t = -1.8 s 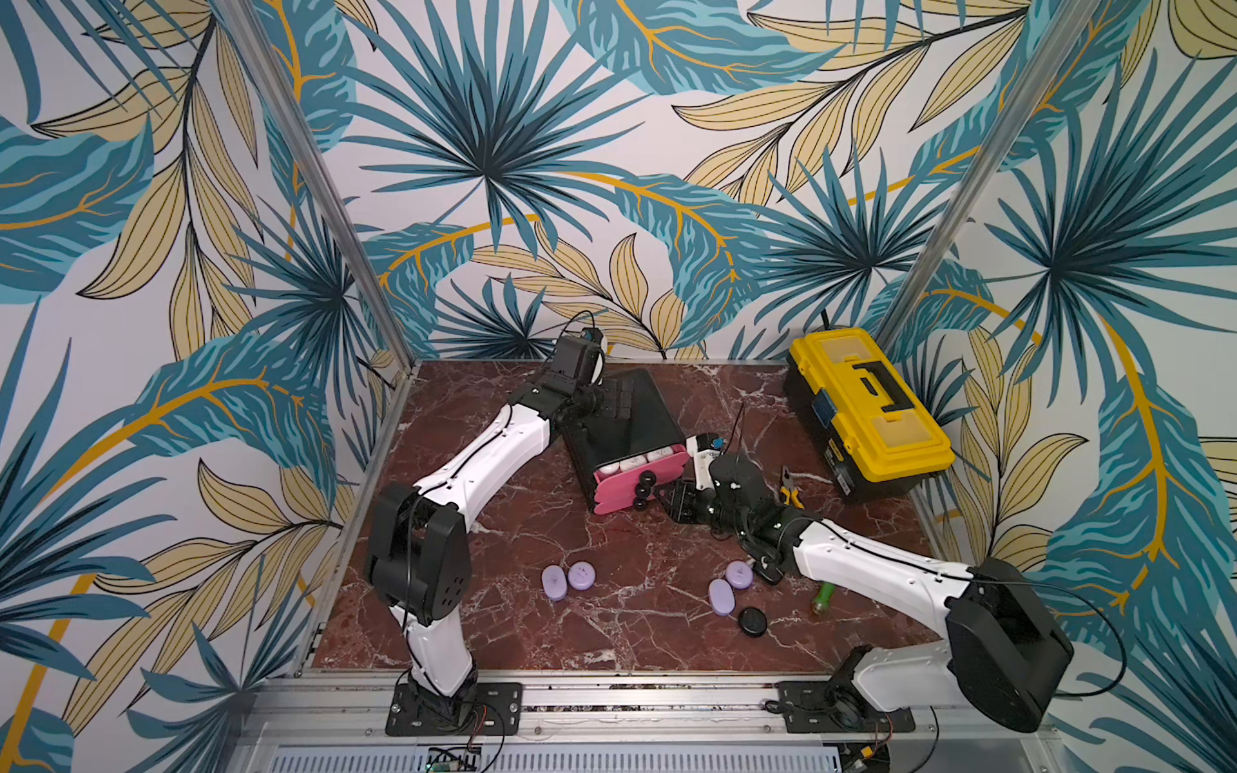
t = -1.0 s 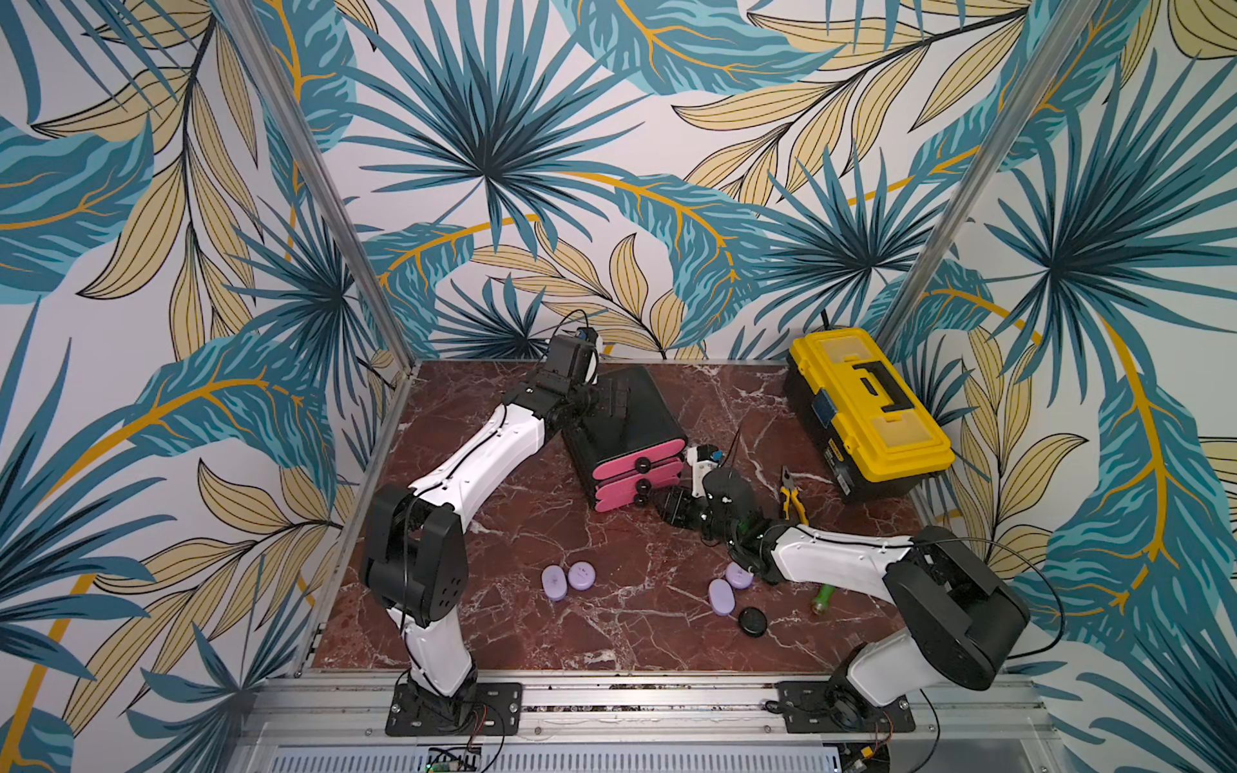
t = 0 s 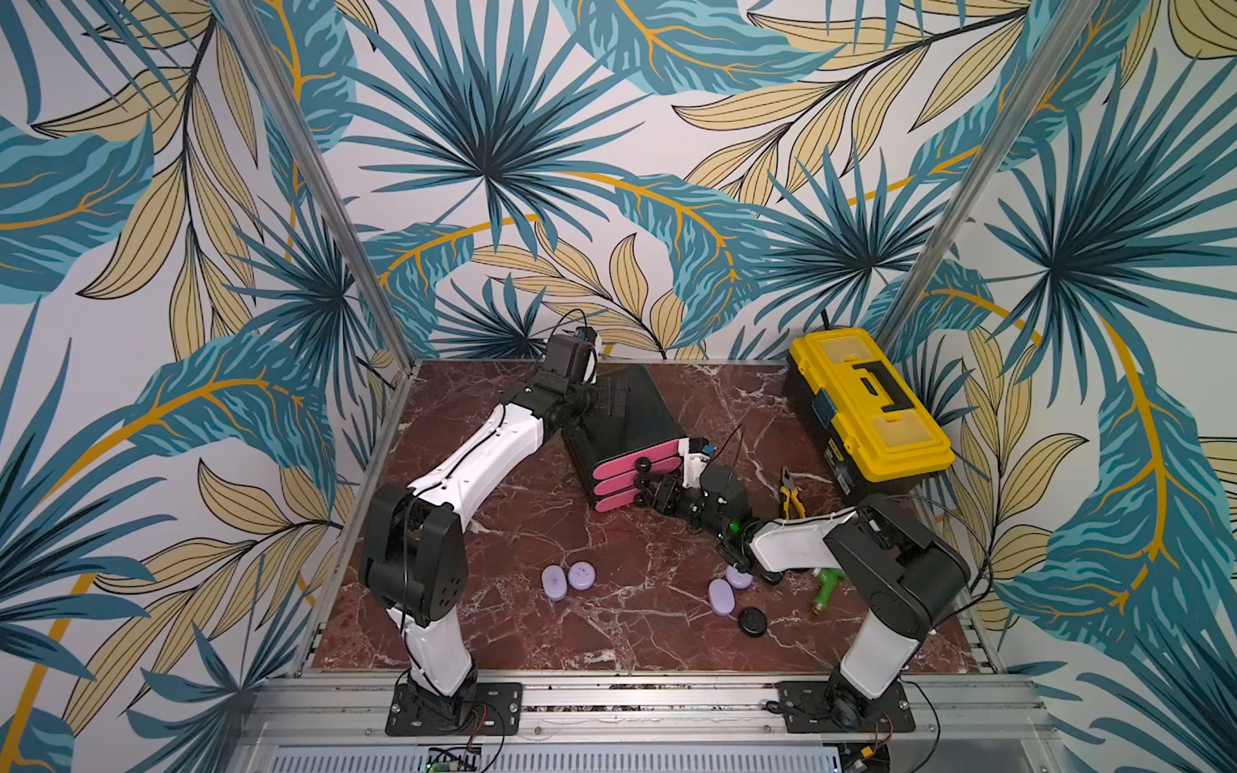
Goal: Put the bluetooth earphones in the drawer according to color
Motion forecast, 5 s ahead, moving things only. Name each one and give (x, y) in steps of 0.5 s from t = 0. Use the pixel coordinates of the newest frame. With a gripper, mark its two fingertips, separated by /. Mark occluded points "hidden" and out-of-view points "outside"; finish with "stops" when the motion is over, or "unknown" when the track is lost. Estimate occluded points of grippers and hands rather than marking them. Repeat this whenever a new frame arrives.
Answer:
pink drawer with black knob: (638, 477) (642, 483) (649, 492) (657, 500) stops
left gripper: (624, 415)/(626, 390) (622, 414)/(625, 388) (618, 414)/(621, 386) (612, 415)/(614, 389) (597, 440)/(597, 411) (576, 480)/(574, 446) (570, 517)/(566, 480) (573, 552)/(569, 513) (573, 562)/(570, 524) stops
right gripper: (638, 487)/(644, 477) (646, 501)/(652, 491) (661, 519)/(667, 509) (673, 533)/(678, 524) (688, 544)/(689, 530) (707, 554)/(704, 534) (725, 564)/(722, 538) (743, 574)/(742, 542) (738, 584)/(741, 551) (727, 586)/(734, 556) (726, 586)/(733, 559)

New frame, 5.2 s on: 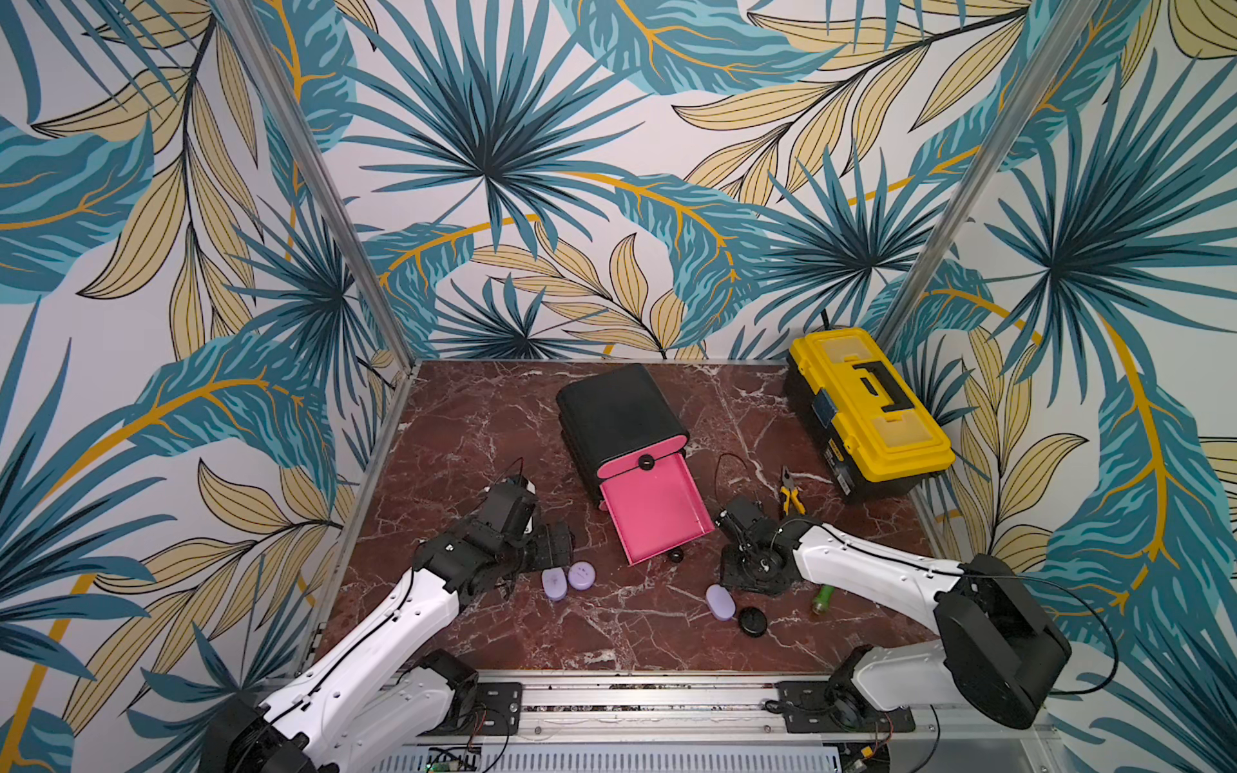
left gripper: (572, 562)/(568, 526) (571, 565)/(568, 528) (571, 568)/(568, 531) (570, 572)/(568, 535) (570, 579)/(566, 546) (563, 595)/(566, 560) (559, 595)/(562, 567) (559, 594)/(562, 569) (564, 590)/(568, 565) (595, 567)/(601, 542) (650, 549)/(657, 528)
right gripper: (727, 586)/(733, 560) (707, 563)/(713, 538) (687, 540)/(693, 515) (670, 520)/(675, 494) (664, 513)/(668, 479) (676, 526)/(684, 489) (685, 532)/(693, 495) (689, 536)/(697, 500) (696, 544)/(702, 507) (707, 557)/(711, 519) (712, 569)/(718, 532)

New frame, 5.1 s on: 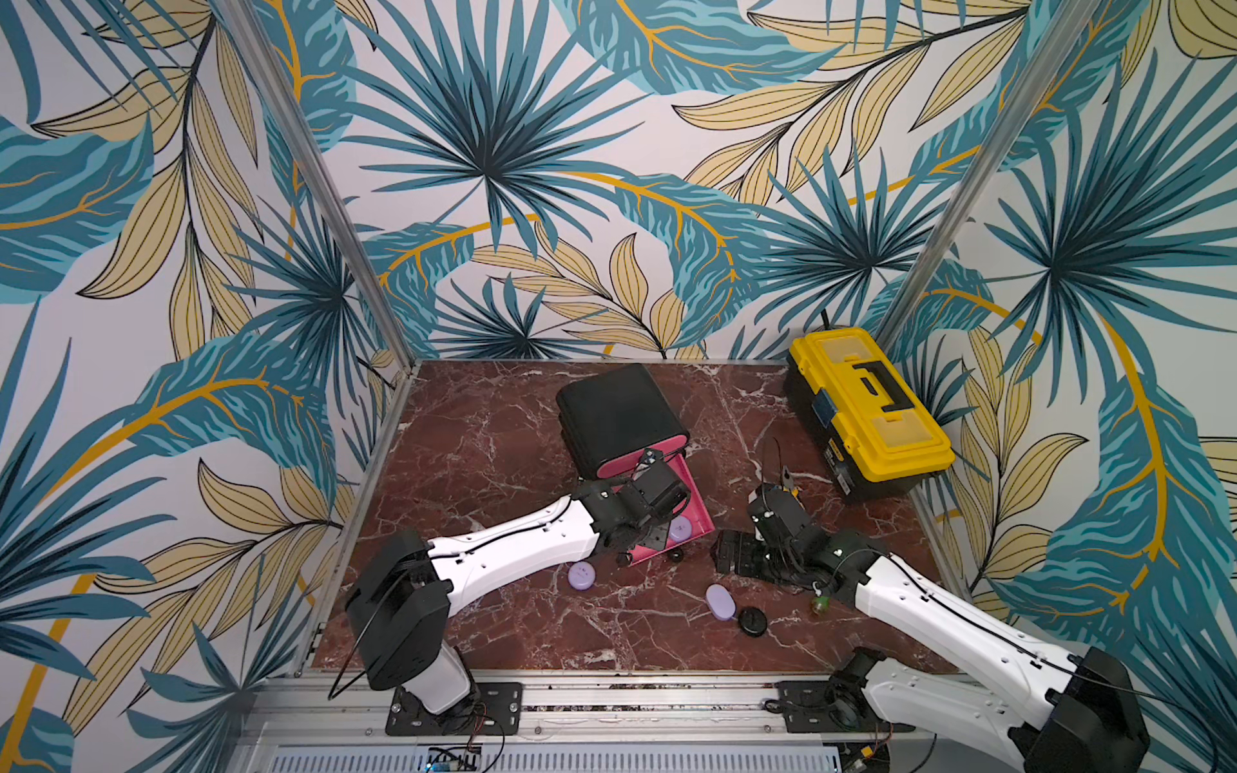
left gripper: (657, 547)/(665, 526) (654, 552)/(665, 531) (664, 544)/(676, 508) (616, 577)/(621, 544) (599, 581)/(601, 545) (593, 578)/(593, 539) (592, 579)/(592, 540) (592, 580)/(590, 541) stops
right gripper: (713, 570)/(719, 533) (713, 572)/(719, 535) (711, 576)/(719, 537) (708, 579)/(715, 543) (705, 596)/(711, 562) (703, 610)/(710, 581) (698, 588)/(704, 561) (693, 566)/(698, 541) (681, 539)/(677, 511) (677, 520)/(669, 494) (672, 519)/(663, 492)

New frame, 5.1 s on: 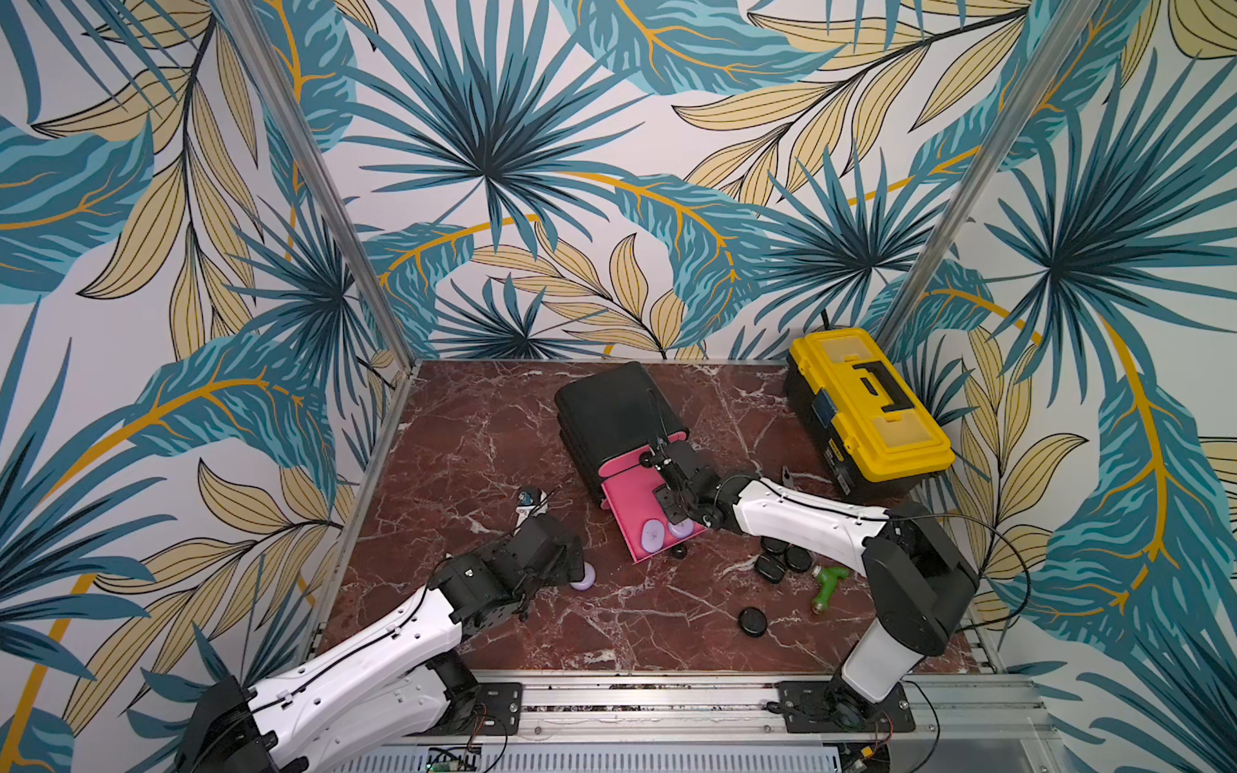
left gripper: (584, 580)/(582, 543) (586, 582)/(585, 546) (590, 586)/(590, 549) (590, 587)/(592, 553) (590, 589)/(595, 557) (590, 594)/(595, 566) (591, 595)/(597, 570) (596, 589)/(603, 564) (610, 577)/(618, 552) (634, 553)/(643, 530) (658, 529)/(668, 507)
right gripper: (671, 520)/(661, 493) (678, 523)/(669, 491) (686, 528)/(678, 489) (703, 543)/(696, 504) (719, 558)/(713, 520) (719, 558)/(714, 520) (720, 560)/(716, 520) (722, 563)/(718, 523) (725, 565)/(722, 527) (729, 569)/(727, 531) (732, 573)/(732, 536)

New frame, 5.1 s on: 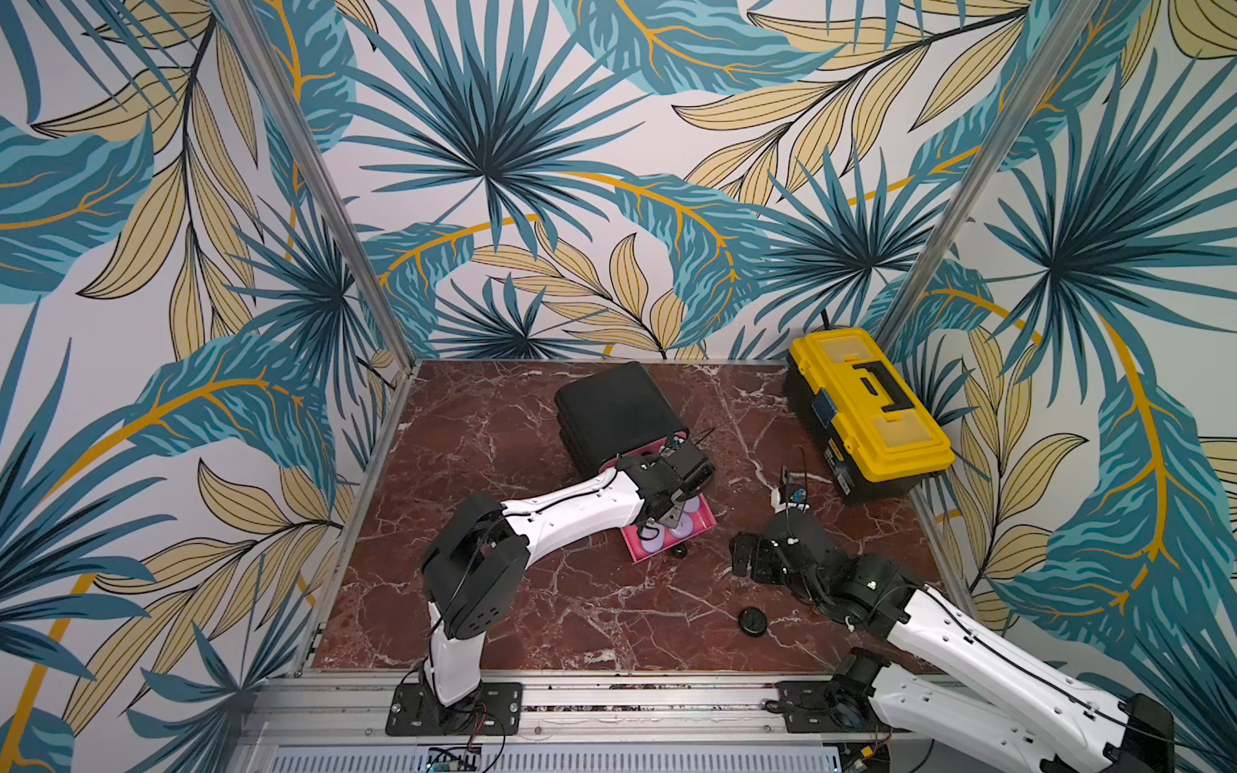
round purple earphone case: (680, 524) (680, 524) (680, 524) (680, 524) (680, 524) (677, 519) (673, 512) (673, 510) (673, 510) (668, 501) (665, 497)
oval purple earphone case: (653, 535) (653, 535) (653, 535) (653, 535) (653, 535) (651, 531) (647, 523) (646, 520) (646, 520) (642, 511) (640, 506)
oval purple earphone case: (684, 499) (684, 499) (684, 499) (684, 499) (684, 499) (682, 495) (678, 488) (677, 485) (677, 485) (673, 478) (671, 473)
round purple earphone case: hidden (657, 508) (657, 508) (657, 508) (657, 508) (655, 504) (651, 496) (651, 493) (651, 493) (648, 485) (646, 481)
left gripper: (663, 524)/(673, 502) (667, 522)/(679, 496) (673, 496)/(684, 461) (656, 438)/(662, 406) (644, 419)/(649, 386) stops
right gripper: (733, 574)/(733, 537) (730, 577)/(730, 540) (716, 583)/(713, 553) (699, 580)/(695, 560) (683, 570)/(681, 555) (673, 555)/(673, 543) (667, 534)/(667, 523) (659, 518)/(659, 507) (679, 539)/(679, 527) (672, 532)/(673, 520) (670, 524)/(672, 512)

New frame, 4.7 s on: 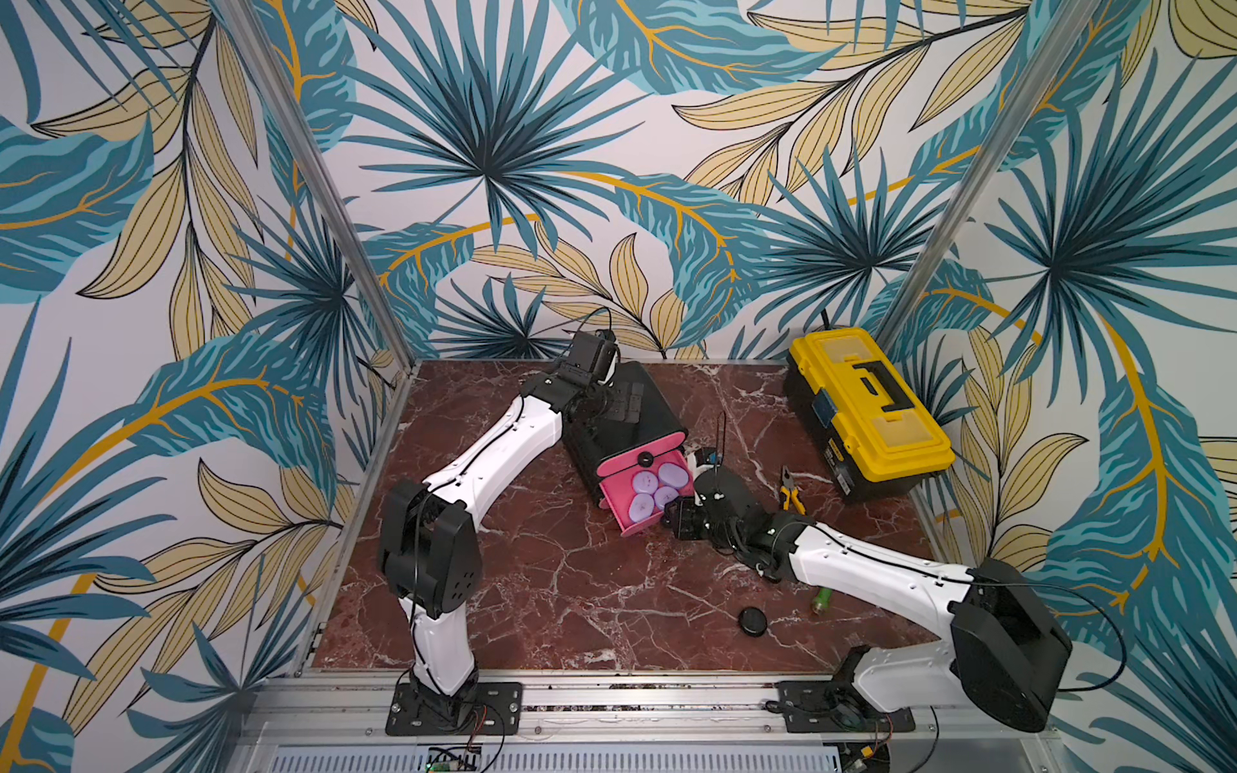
pink drawer with black knob: (651, 491) (651, 491) (647, 485) (644, 479) (639, 471) stops
pink drawer with black knob: hidden hidden hidden hidden (638, 488) (636, 485) (636, 485) (634, 483) (635, 485) (643, 497) (653, 508)
right gripper: (663, 520)/(665, 508) (674, 526)/(676, 514) (661, 513)/(663, 503) (652, 502)/(654, 492) (648, 495)/(650, 485) (652, 506)/(656, 494) (641, 500)/(647, 486) (638, 494)/(644, 484) (640, 497)/(646, 489) (652, 520)/(658, 510) (669, 545)/(675, 535)

